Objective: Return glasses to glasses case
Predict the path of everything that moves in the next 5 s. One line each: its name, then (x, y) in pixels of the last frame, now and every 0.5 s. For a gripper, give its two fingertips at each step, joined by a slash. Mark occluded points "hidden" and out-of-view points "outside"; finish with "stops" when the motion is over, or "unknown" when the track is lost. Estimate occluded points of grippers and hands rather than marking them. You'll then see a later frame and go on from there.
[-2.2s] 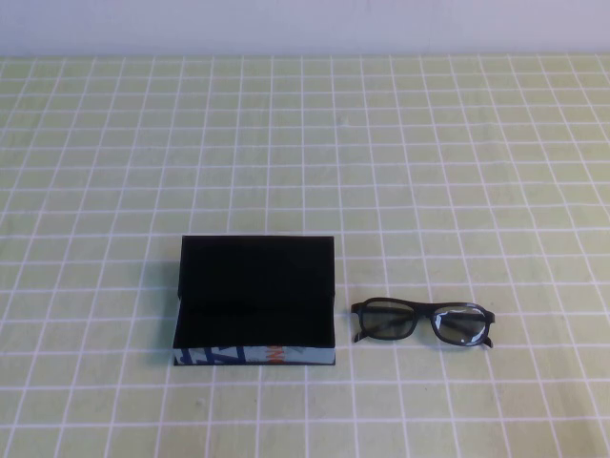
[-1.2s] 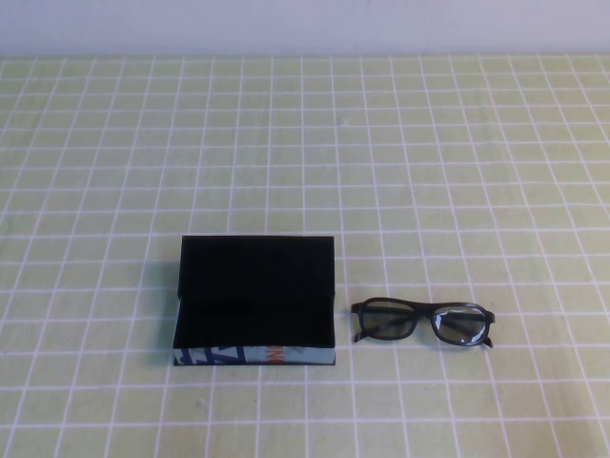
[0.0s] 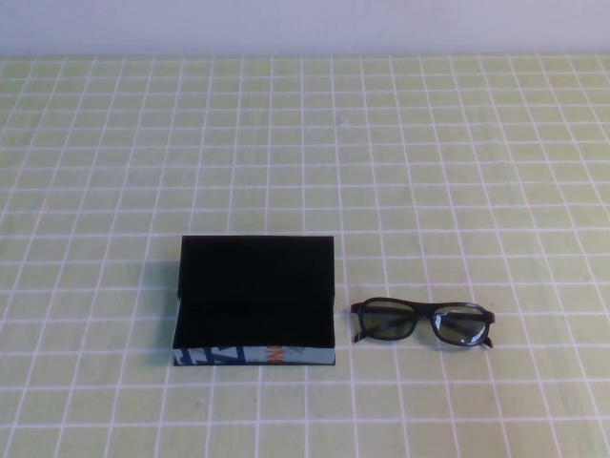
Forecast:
black-framed glasses: (423, 322) (423, 322) (423, 322) (423, 322) (423, 322) (423, 322) (426, 316) (403, 271) (317, 238) (250, 292) (257, 318)
robot's right gripper: outside outside outside outside (463, 282)/(464, 279) (427, 311)/(435, 270) (423, 329)/(427, 299) (419, 287)/(419, 286) (296, 216)/(296, 214) (255, 307)/(255, 306) (258, 316)/(258, 308)

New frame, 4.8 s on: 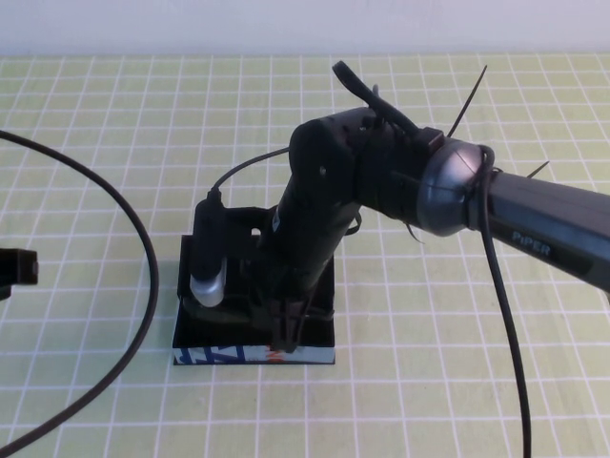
black-framed glasses: (259, 314) (255, 323) (255, 323) (255, 323) (255, 323) (255, 323) (255, 323) (255, 323) stops
robot's left gripper: outside (7, 291)/(7, 291) (73, 311)/(73, 311) (101, 358)/(101, 358) (159, 359)/(159, 359) (186, 317)/(186, 317) (216, 364)/(216, 364) (226, 355)/(226, 355) (227, 356)/(227, 356) (234, 366)/(234, 366) (237, 365)/(237, 365)
robot's right gripper: (259, 321)/(259, 318) (259, 306)/(260, 296) (258, 215)/(258, 214) (327, 159)/(328, 159) (357, 128)/(357, 128) (339, 148)/(339, 148) (315, 195)/(315, 195) (297, 225)/(297, 225) (295, 233)/(295, 233) (292, 244)/(292, 244) (257, 253)/(257, 253)

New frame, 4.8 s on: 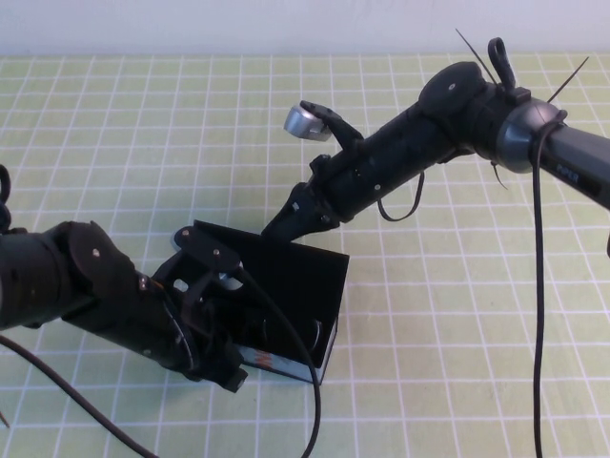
black glasses case with printed sides: (261, 303) (256, 322) (259, 328) stops
robot's left gripper: (237, 365)/(237, 365) (227, 391)/(227, 391) (116, 292)/(116, 292) outside outside (23, 352)/(23, 352) (24, 350)/(24, 350) (24, 349)/(24, 349) (24, 349)/(24, 349) (23, 348)/(23, 348) outside
robot's right gripper: (269, 240)/(269, 240) (230, 304)/(230, 304) (239, 320)/(239, 320) (255, 223)/(255, 223) (416, 68)/(416, 68) outside outside outside stops

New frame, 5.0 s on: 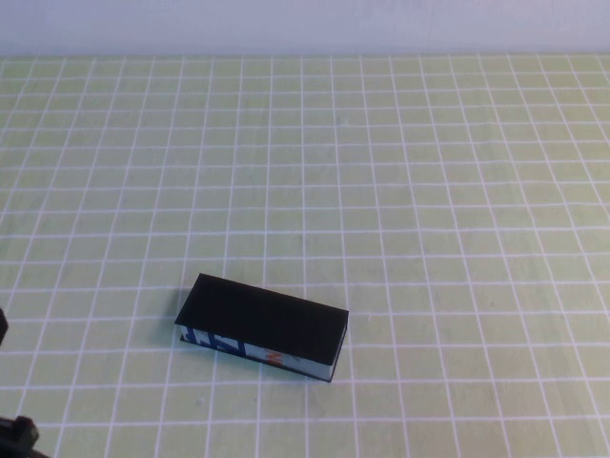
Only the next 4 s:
robot's left gripper: outside (6, 405)/(6, 405) (4, 433)/(4, 433) stops

